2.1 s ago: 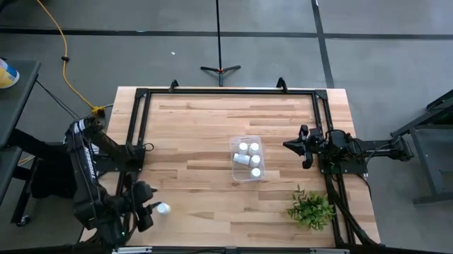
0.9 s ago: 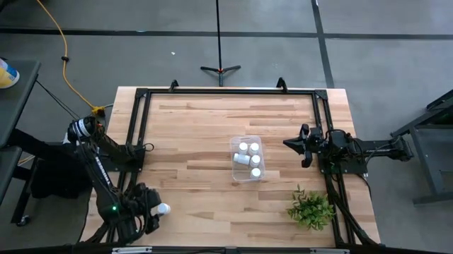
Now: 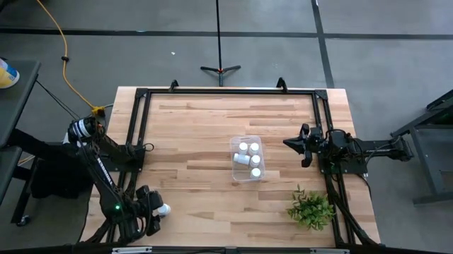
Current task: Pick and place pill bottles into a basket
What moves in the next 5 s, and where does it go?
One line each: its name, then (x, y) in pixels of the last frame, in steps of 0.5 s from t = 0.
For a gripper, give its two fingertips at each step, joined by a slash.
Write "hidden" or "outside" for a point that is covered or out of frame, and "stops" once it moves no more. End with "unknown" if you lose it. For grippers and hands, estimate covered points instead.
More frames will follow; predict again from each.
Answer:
white pill bottle: (164, 210) (165, 210) (165, 210) (182, 200) (203, 187) hidden hidden hidden hidden hidden hidden
robot's left gripper: (162, 204)/(166, 218) (166, 203)/(170, 217) (164, 204)/(167, 217) (166, 204)/(169, 213) (197, 187)/(200, 197) (232, 151)/(235, 160) (244, 155)/(248, 163) (243, 159)/(246, 168) (242, 161)/(244, 170) (241, 163)/(245, 173) (245, 157)/(248, 169)

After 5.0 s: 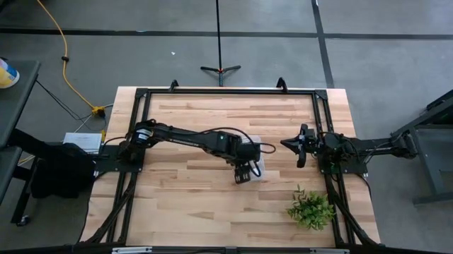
robot's left gripper: (245, 157)/(248, 169) (273, 145)/(273, 146) (240, 111)/(241, 113) (191, 127)/(191, 129) (171, 134)/(171, 136) (176, 142)/(176, 143) (179, 144)/(179, 145) (180, 143)/(180, 144) (180, 140)/(179, 147) stops

